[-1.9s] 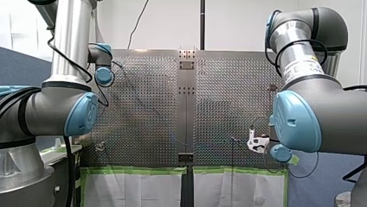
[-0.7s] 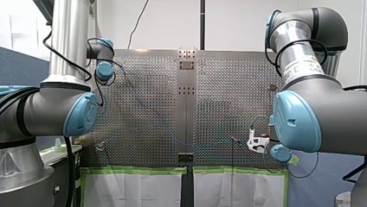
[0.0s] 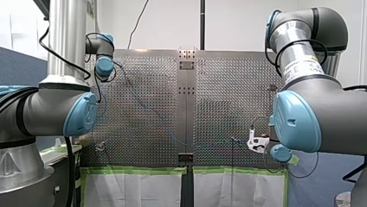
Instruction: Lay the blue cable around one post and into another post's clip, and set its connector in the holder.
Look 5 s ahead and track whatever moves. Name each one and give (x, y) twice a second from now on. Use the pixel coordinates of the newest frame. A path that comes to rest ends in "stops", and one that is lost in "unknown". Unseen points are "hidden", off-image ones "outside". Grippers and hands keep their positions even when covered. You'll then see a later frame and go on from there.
robot's left gripper: (102, 78) (98, 75) (97, 62) (102, 40) (107, 29) (108, 35) (108, 46) (108, 49) (103, 50) stops

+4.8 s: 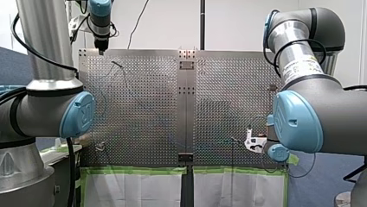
robot's left gripper: (103, 49) (110, 46) (121, 52) (133, 68) (146, 73) (156, 84) (163, 105) (170, 129) (178, 140) (181, 136) (195, 135)
robot's right gripper: (262, 140) (261, 140) (262, 141) (262, 143) (264, 152) (265, 154) (266, 149) stops

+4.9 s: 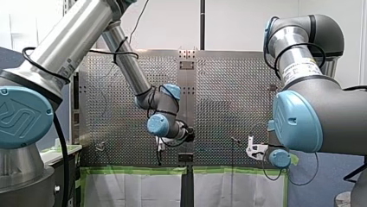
robot's left gripper: (193, 136) (197, 140) (204, 140) (212, 144) (208, 146) (206, 153) (201, 150) (199, 149) (200, 149) (201, 149) (209, 148)
robot's right gripper: (264, 149) (264, 149) (264, 149) (264, 149) (264, 149) (264, 149) (264, 149) (264, 149) (264, 149) (265, 149) (271, 149)

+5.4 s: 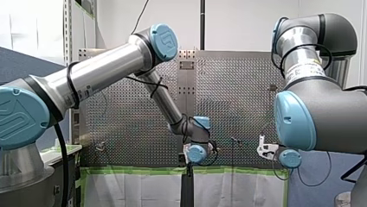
robot's left gripper: (214, 146) (218, 155) (222, 150) (224, 148) (226, 150) (225, 148) (222, 148) stops
robot's right gripper: (276, 149) (281, 148) (284, 146) (281, 146) (286, 147) (287, 146) (286, 146) stops

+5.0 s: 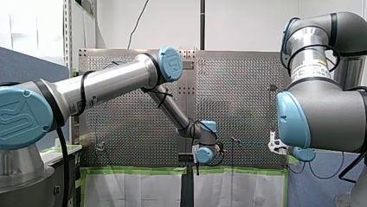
robot's right gripper: (284, 144) (284, 144) (284, 143) (284, 143) (283, 142) (282, 142) (281, 140) (281, 138) stops

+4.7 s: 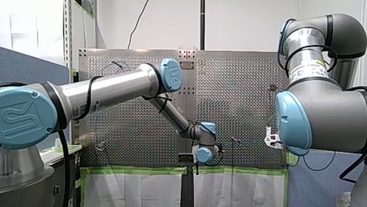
robot's left gripper: (220, 148) (222, 144) (222, 149) (229, 145) (230, 144) (229, 145) (229, 145) (226, 139) (220, 125) (216, 112) (209, 101)

